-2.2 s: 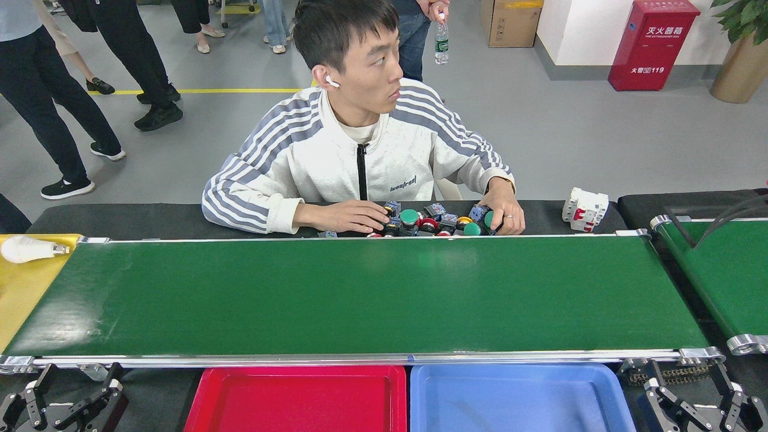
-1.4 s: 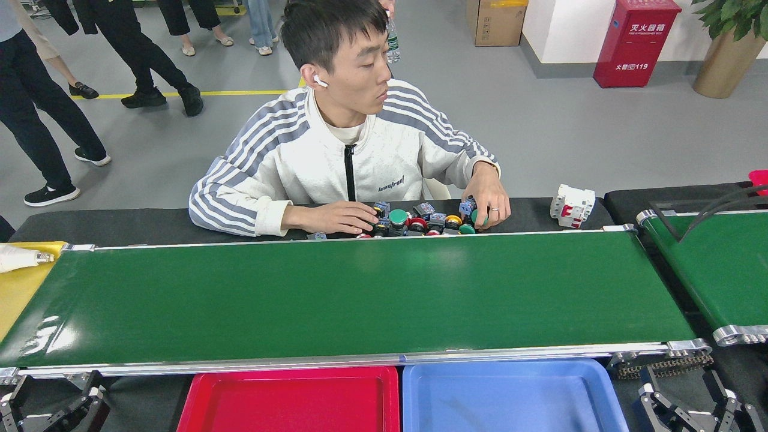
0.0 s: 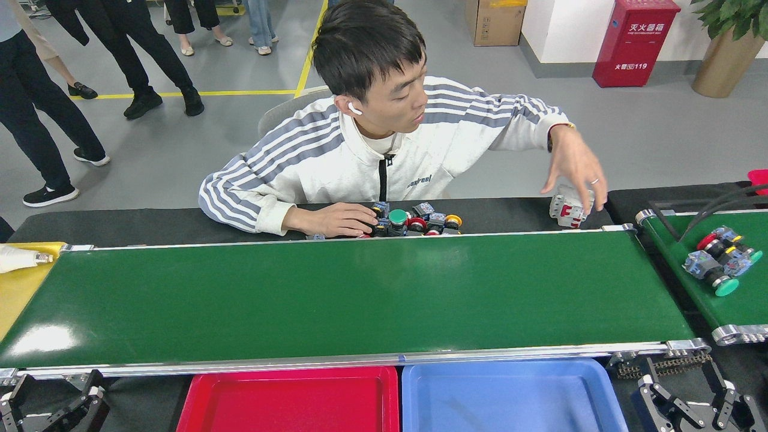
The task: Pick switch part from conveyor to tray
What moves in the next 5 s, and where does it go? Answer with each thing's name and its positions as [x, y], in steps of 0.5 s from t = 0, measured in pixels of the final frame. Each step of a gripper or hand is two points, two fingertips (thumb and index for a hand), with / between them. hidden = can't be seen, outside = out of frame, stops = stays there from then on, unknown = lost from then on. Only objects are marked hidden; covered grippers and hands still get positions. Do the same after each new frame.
green push-button switch: [710, 272] [645, 294] [610, 298] [584, 295] [526, 310] [350, 424] hidden hidden hidden hidden hidden
red push-button switch: [720, 250] [673, 263] [626, 276] [596, 275] [571, 272] [544, 275] [511, 274] [487, 276] [462, 276] [425, 274] hidden
green push-button switch: [737, 245] [707, 249] [671, 269] [626, 289] [602, 288] [575, 290] [540, 288] [516, 290] [485, 285] [445, 277] [368, 327]
white circuit breaker: [574, 208] [665, 202] [758, 252] [740, 262] [710, 265] [667, 270] [633, 281] [610, 285] [587, 287] [563, 289] [538, 291]
white circuit breaker: [565, 209] [567, 210] [568, 210] [612, 196] [706, 183] [759, 263] [735, 260] [705, 263] [665, 277] [642, 285] [619, 290]
yellow push-button switch: [451, 226] [449, 226] [450, 226] [452, 226] [452, 226] [456, 226] [444, 223] [501, 221] [732, 186] [762, 228] [756, 252]
red push-button switch: [434, 224] [433, 224] [434, 224] [435, 224] [435, 224] [438, 224] [429, 223] [483, 220] [735, 195] [765, 242] [756, 272]
hand on the right: [544, 191]/[587, 214] [647, 206]/[675, 204] [695, 217]/[714, 216] [625, 178]/[661, 179] [670, 184]/[718, 177] [674, 211]/[711, 216] [431, 202]/[448, 231] [474, 210]/[490, 226] [729, 205]/[739, 187] [550, 194]/[566, 193] [413, 201]/[437, 216]
robot's left gripper: [36, 377]/[98, 375] [36, 377]/[98, 374] [35, 377]/[98, 374] [38, 374]/[100, 372] [41, 374]/[103, 372] [51, 370]/[111, 370] [48, 372]/[109, 371] [54, 364]/[114, 365] [55, 364]/[115, 365] [64, 358]/[123, 359] [63, 357]/[122, 359]
robot's right gripper: [707, 366]/[647, 362] [703, 357]/[644, 351] [668, 320]/[614, 317] [580, 294]/[572, 294] [532, 291]/[531, 291] [381, 359]/[354, 411] [600, 361]/[551, 363] [581, 311]/[532, 318] [490, 285]/[447, 300] [434, 269]/[431, 271] [371, 329]/[332, 369]

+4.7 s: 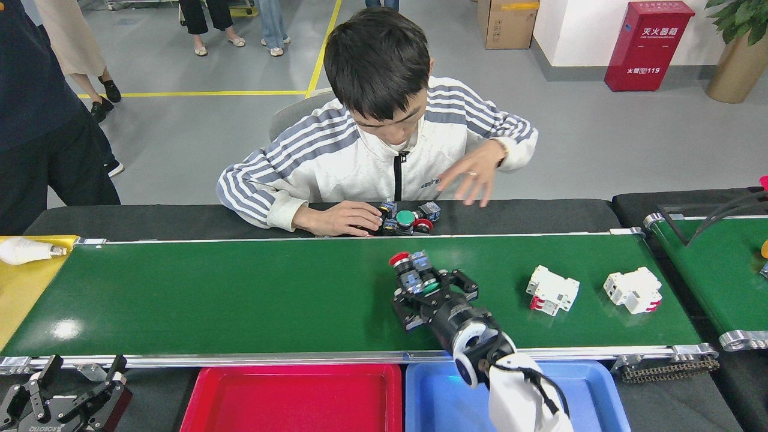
green push-button switch: [426, 272] [314, 378] [297, 392] [302, 390] stops
white circuit breaker: [552, 290] [525, 292] [490, 290] [470, 293] [449, 293] [420, 294] [392, 294] [364, 295] [337, 295] [315, 293] [307, 290]
white circuit breaker: [632, 289] [606, 290] [571, 288] [551, 290] [528, 288] [553, 329] [566, 375] [563, 402] stops
yellow push-button switch: [764, 252] [747, 252] [709, 248] [691, 262] [653, 290] [627, 292] [601, 293] [573, 292] [545, 291] [521, 284] [501, 278]
red push-button switch: [766, 269] [747, 276] [708, 274] [667, 304] [642, 307] [614, 307] [585, 307] [556, 307] [527, 306] [509, 298] [488, 287]
green push-button switch: [404, 222] [402, 224] [418, 214] [736, 211] [762, 248] [742, 258] [693, 274] [618, 282] [591, 282] [566, 282] [533, 279]
red push-button switch: [422, 227] [422, 226] [426, 228] [734, 209] [754, 254] [722, 257] [689, 256] [642, 268] [614, 269] [589, 270] [563, 271]
red push-button switch: [428, 212] [426, 216] hidden hidden hidden hidden [740, 270] [708, 272] [658, 296] [632, 299] [604, 299]
green push-button switch: [386, 224] [382, 226] [373, 224] [382, 224] [386, 224] [379, 224] [376, 226] [375, 226] [394, 220] [639, 171] [731, 239]
red push-button switch: [385, 211] [384, 211] [376, 211] [383, 211] [386, 211] [372, 220] [364, 226] [373, 228] [394, 224] [678, 165] [749, 232]
red push-button switch: hidden hidden hidden hidden hidden hidden [373, 232] [378, 232] [399, 229] [660, 171] hidden
hand on the left: [373, 210]/[383, 220] [373, 205]/[377, 217] [362, 205]/[367, 217] [370, 209]/[377, 219] [375, 210]/[381, 222] [348, 208]/[357, 207] [332, 206]/[344, 199] [341, 207]/[352, 209] [353, 209]/[363, 216] [355, 211]/[365, 221] [369, 206]/[378, 215]
hand on the right: [438, 188]/[458, 198] [390, 213]/[417, 232] [404, 217]/[427, 226] [727, 222]/[741, 217] [737, 249]/[765, 239] [491, 225]/[511, 234] [353, 222]/[368, 233] [353, 224]/[367, 235] [372, 216]/[388, 229] [614, 169]/[664, 185] [719, 230]/[747, 226]
robot's left gripper: [63, 357]/[122, 359] [61, 358]/[120, 359] [50, 360]/[110, 360] [53, 359]/[113, 360] [51, 359]/[111, 359] [49, 357]/[110, 357] [127, 341]/[180, 355] [283, 310]/[326, 337] [305, 300]/[347, 320] [297, 294]/[336, 309] [309, 283]/[317, 286]
robot's right gripper: [416, 272]/[415, 272] [357, 343]/[320, 389] [612, 379]/[560, 379] [599, 336]/[547, 336] [538, 288]/[511, 289] [522, 285]/[521, 285] [608, 386]/[555, 395] [622, 361]/[565, 361] [550, 316]/[501, 322] [550, 294]/[502, 300] [495, 282]/[494, 282]

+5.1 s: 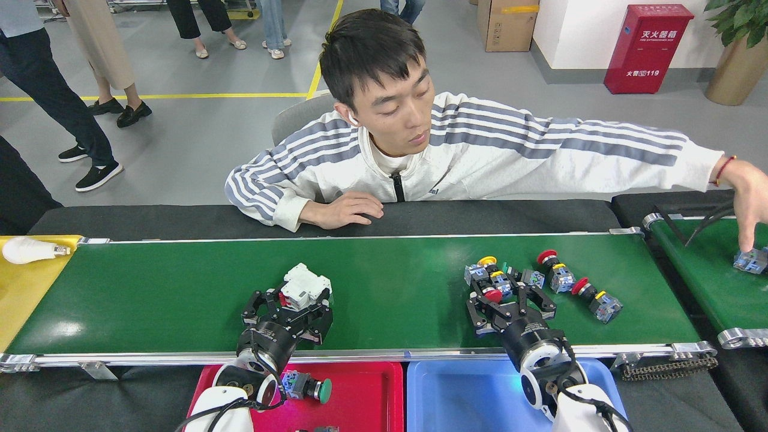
green push-button switch: [306, 386] [305, 388] [300, 390] [295, 392] [299, 389] [307, 386] [310, 384] [302, 388] [296, 389] [286, 392] [288, 391]
white circuit breaker: [305, 289] [330, 299] [355, 302] [429, 356] [474, 402] [483, 416] [486, 418] [480, 416] [474, 414] [464, 413] [467, 413]
white circuit breaker: [566, 401] [565, 400] [562, 397] [556, 395] [561, 397] [569, 400] [574, 402] [565, 401] [557, 394] [546, 385] [549, 386]
yellow push-button switch: [496, 276] [395, 356] [351, 403] [340, 406] [344, 405] [352, 403] [353, 401] [347, 403] [341, 402] [332, 402] [335, 401]
red push-button switch: [482, 283] [385, 375] hidden hidden hidden hidden hidden hidden hidden hidden hidden
green push-button switch: [523, 278] [493, 280] [461, 279] [428, 280] [408, 281] [391, 282] [370, 281] [335, 282] [302, 279] [271, 274] [264, 259]
red push-button switch: [556, 271] [529, 271] [496, 271] [464, 271] [444, 272] [428, 274] [407, 274] [373, 274] [338, 276] [301, 280] [285, 269]
red push-button switch: [596, 299] [568, 300] [535, 299] [501, 298] [479, 301] [462, 303] [447, 298] [378, 339] [328, 417] [312, 421] [314, 420]
green push-button switch: [754, 262] [726, 263] [679, 280] [638, 294] [618, 301] [602, 307] [579, 310] [542, 307] [505, 305] [467, 304] [440, 305]
red push-button switch: [764, 254] [749, 250] [706, 248] [645, 244] [604, 244] [576, 245] [557, 247] [523, 245] [487, 243] [451, 242] [428, 244]
red push-button switch: hidden hidden [740, 279] [681, 285] [642, 297] [624, 306] [601, 308] [564, 305] [525, 302] [486, 300] [461, 301]
green push-button switch: hidden hidden [364, 232] [382, 230] [532, 222] [749, 213] [734, 266] [694, 268] [621, 285] [580, 281] [554, 283]
hand on the left: [373, 204]/[383, 214] [288, 216]/[278, 225] [335, 224]/[324, 236] [341, 223]/[338, 234] [343, 222]/[341, 232] [353, 222]/[351, 229] [338, 199]/[338, 209] [305, 202]/[297, 206] [284, 204]/[276, 209] [269, 208]/[260, 212] [275, 206]/[266, 210]
hand on the right: [745, 251]/[766, 240] [474, 171]/[492, 177] [386, 197]/[398, 210] [374, 209]/[384, 223] [515, 214]/[525, 224] [728, 210]/[742, 214] [568, 143]/[590, 139] [442, 194]/[459, 200] [427, 193]/[443, 198] [418, 196]/[432, 199] [413, 199]/[423, 202]
robot's left gripper: [309, 286]/[314, 287] [332, 298]/[337, 301] [341, 297]/[346, 299] [445, 351]/[469, 374] [389, 346]/[438, 376] [136, 354]/[193, 355] [226, 315]/[276, 331] [269, 299]/[315, 313] [289, 287]/[334, 299] [273, 281]/[316, 286] [276, 273]/[288, 274]
robot's right gripper: [491, 280]/[490, 280] [413, 347]/[385, 373] [393, 365]/[355, 409] [644, 355]/[591, 355] [623, 350]/[571, 355] [503, 308]/[459, 326] [449, 288]/[446, 289] [372, 329]/[368, 332] [389, 336]/[346, 376] [589, 355]/[536, 356] [509, 311]/[464, 327]

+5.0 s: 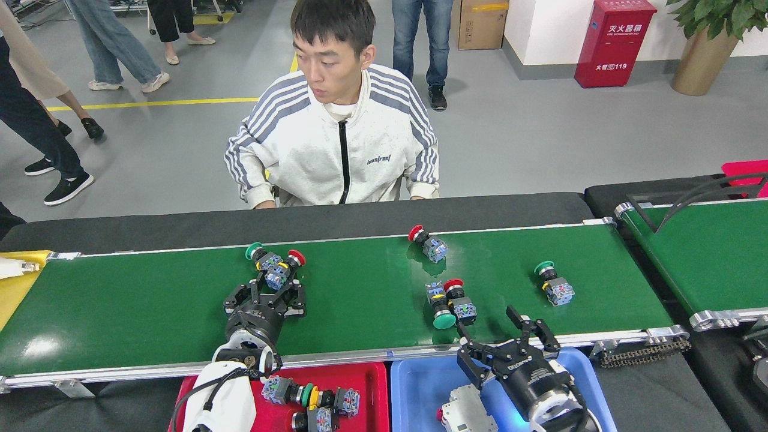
green push-button switch: [288, 391] [304, 385] [312, 382] [308, 383] [301, 386] [293, 390] [270, 402] [255, 407] [260, 404] [282, 394] [290, 388]
white circuit breaker: [467, 413] [477, 416] [485, 418] [487, 418] [477, 415] [472, 414] [449, 410] [440, 407] [445, 408] [463, 412] [469, 414]
white circuit breaker: [550, 386] [564, 396] [572, 403] [574, 404] [565, 399] [555, 395] [527, 380] [515, 373] [521, 376] [544, 387] [552, 394]
yellow push-button switch: [335, 401] [348, 396] [356, 397] [358, 397] [350, 398] [342, 400] [319, 406] [308, 409] [314, 408] [333, 402] [337, 400]
green push-button switch: [264, 258] [252, 251] [243, 248] [216, 248] [181, 253] [145, 260] [73, 286] [26, 302] [10, 302] [18, 284] [7, 288]
red push-button switch: [284, 269] [305, 278] [341, 388] [330, 420] [330, 426] [322, 427] hidden hidden hidden hidden hidden
red push-button switch: [314, 420] [327, 415] [331, 420] [329, 422] [321, 422] [313, 424] [295, 430] [286, 431] [290, 430] [306, 428] [311, 427]
green push-button switch: [439, 305] [410, 304] [402, 309] [348, 402] [337, 402] [328, 404] [306, 410] [296, 413] [301, 411] [318, 407] hidden
red push-button switch: [427, 244] [421, 245] [410, 246] [384, 246] [351, 248] [315, 250] [254, 261] [214, 268] [213, 274] [267, 321] [268, 405]
red push-button switch: [460, 301] [432, 295] [418, 299] [364, 373] [362, 376] [354, 377] [329, 382] [319, 385] [324, 384] [344, 379] [352, 379]
green push-button switch: [553, 283] [546, 291] [532, 295] [503, 296] [467, 294] [430, 294] [373, 296] [333, 301] [308, 304] [305, 302] [290, 302]
robot's left gripper: [277, 274]/[288, 274] [304, 283]/[313, 285] [326, 349]/[361, 389] [188, 335]/[239, 344] [208, 320]/[259, 330] [300, 271]/[344, 279] [246, 276]/[291, 274] [196, 271]/[235, 264] [207, 266]/[212, 265] [260, 323]/[297, 353] [199, 350]/[246, 373]
robot's right gripper: [507, 310]/[462, 327] [433, 293]/[405, 304] [414, 304]/[413, 304] [380, 373]/[345, 421] [504, 337]/[460, 356] [686, 356]/[627, 352] [677, 344]/[620, 345] [661, 338]/[606, 343] [658, 341]/[604, 346] [678, 347]/[622, 350] [682, 363]/[626, 365]

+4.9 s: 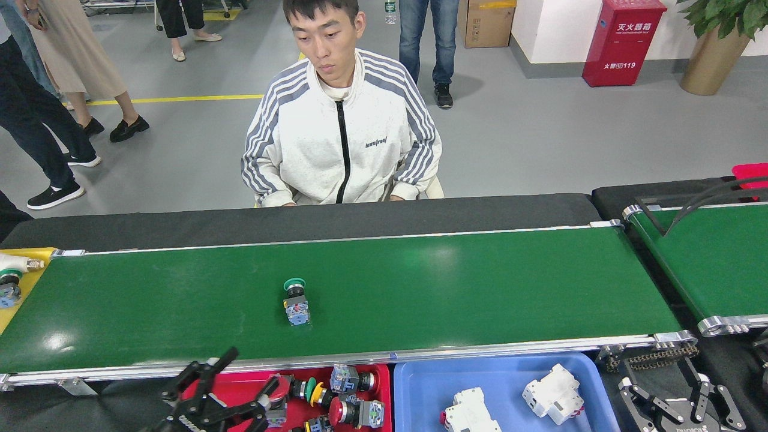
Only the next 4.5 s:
green push-button switch: [290, 388] [290, 388] [285, 390] [277, 394] [275, 393] [289, 388] [295, 385] [291, 385] [285, 388] [284, 389]
white circuit breaker: [552, 394] [552, 394] [547, 391] [539, 386] [537, 384] [552, 392] [557, 396] [553, 395] [548, 392] [547, 391]
yellow push-button switch: [337, 400] [336, 400] [331, 402] [323, 404] [321, 404] [334, 400] [339, 398] [336, 400] stops
red push-button switch: [275, 404] [242, 409] [237, 413] [229, 416] [227, 416] [242, 410] [247, 407] [243, 408] [238, 410] [236, 410]
green push-button switch: [295, 301] [267, 304] [234, 308] [196, 314] [164, 316] [205, 334] [255, 379] [285, 417] stops
hand on the left: outside outside outside outside outside outside outside [163, 229]/[158, 230] [16, 277]/[0, 266] outside
robot's left gripper: [232, 353]/[275, 384] [109, 371]/[168, 369] [166, 313]/[218, 319] [170, 324]/[218, 326] [146, 313]/[177, 310] [176, 306]/[188, 306] [231, 360]/[271, 387] [39, 370]/[102, 362] [50, 380]/[111, 378] [19, 390]/[84, 385]
robot's right gripper: [682, 363]/[625, 365] [690, 362]/[632, 362] [690, 354]/[631, 353] [670, 352]/[613, 355] [661, 351]/[605, 355] [660, 351]/[604, 356] [661, 351]/[605, 355] [626, 352]/[568, 352] stops

